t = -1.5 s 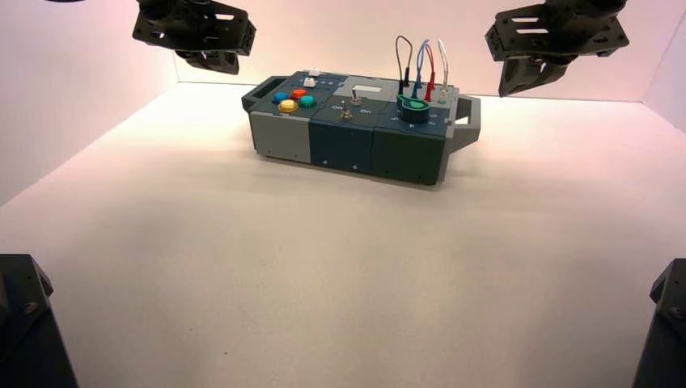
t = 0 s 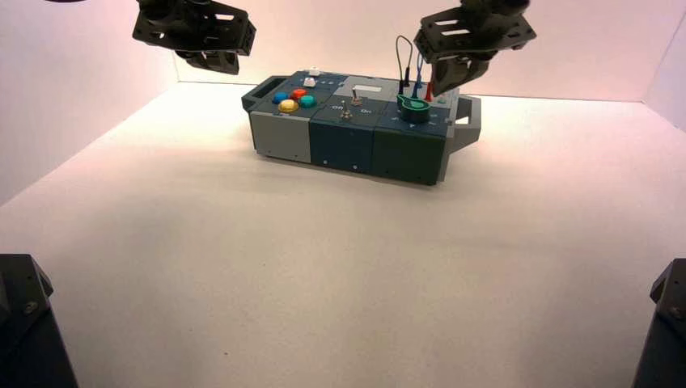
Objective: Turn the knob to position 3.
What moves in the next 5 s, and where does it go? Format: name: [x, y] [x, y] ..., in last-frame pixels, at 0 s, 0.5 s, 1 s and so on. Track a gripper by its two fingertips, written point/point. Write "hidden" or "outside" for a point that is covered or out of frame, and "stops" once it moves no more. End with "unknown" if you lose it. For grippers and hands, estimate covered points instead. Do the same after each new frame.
robot's right gripper: [439, 88]/[439, 88] [417, 88]/[417, 88] [409, 88]/[409, 88] [401, 92]/[401, 92] [398, 99]/[398, 99] [399, 99]/[399, 99] [385, 104]/[385, 104] [389, 109]/[389, 109] [393, 108]/[393, 108] [396, 110]/[396, 110] [400, 112]/[401, 112]

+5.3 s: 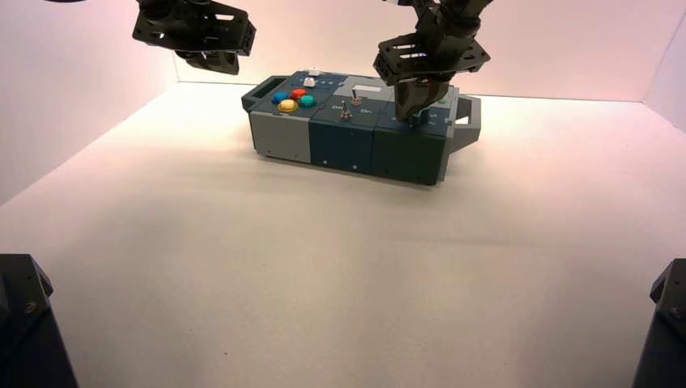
robot's right gripper: [402, 113]/[402, 112] [402, 115]/[403, 115] [403, 116]/[403, 116] [405, 115]/[406, 115] [413, 113]/[413, 113] [416, 114]/[416, 113] [421, 115]/[421, 115] [417, 113]/[417, 113] [407, 93]/[408, 93] [461, 70]/[462, 70] [505, 54]/[506, 54]

